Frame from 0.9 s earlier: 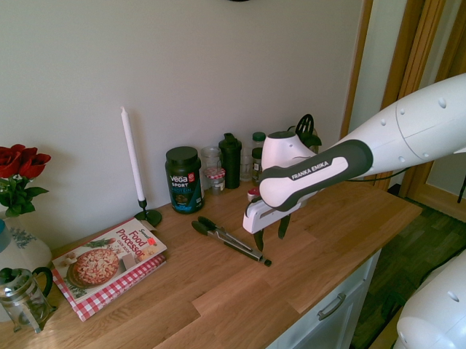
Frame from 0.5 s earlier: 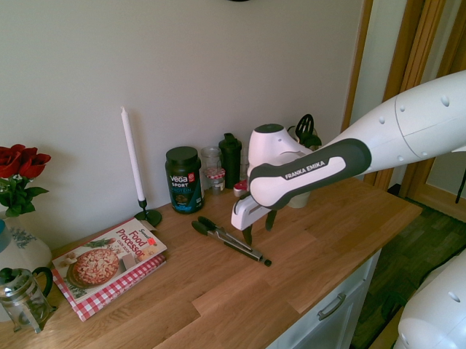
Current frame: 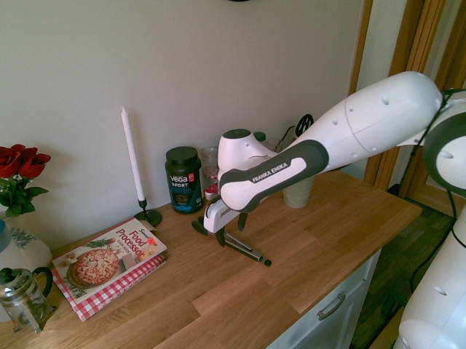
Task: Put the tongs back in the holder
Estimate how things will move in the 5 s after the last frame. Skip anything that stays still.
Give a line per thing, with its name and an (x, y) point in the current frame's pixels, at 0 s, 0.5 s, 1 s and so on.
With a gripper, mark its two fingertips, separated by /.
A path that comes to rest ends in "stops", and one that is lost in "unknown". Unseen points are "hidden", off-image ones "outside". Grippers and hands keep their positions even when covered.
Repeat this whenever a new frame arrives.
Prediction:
metal tongs with black tips: (228, 238) (228, 238) (228, 238) (228, 238) (228, 241) (228, 225) (238, 188) (271, 133) (293, 127) (298, 148) (295, 156)
robot gripper with black fingers: (223, 246)/(241, 231) (207, 246)/(224, 231) (207, 246)/(221, 231) (209, 245)/(219, 231) (211, 243)/(217, 235) (212, 217)/(216, 212) (233, 180)/(236, 176) (268, 124)/(271, 121) (291, 115)/(294, 113) (297, 136)/(300, 133) (299, 144)/(304, 141)

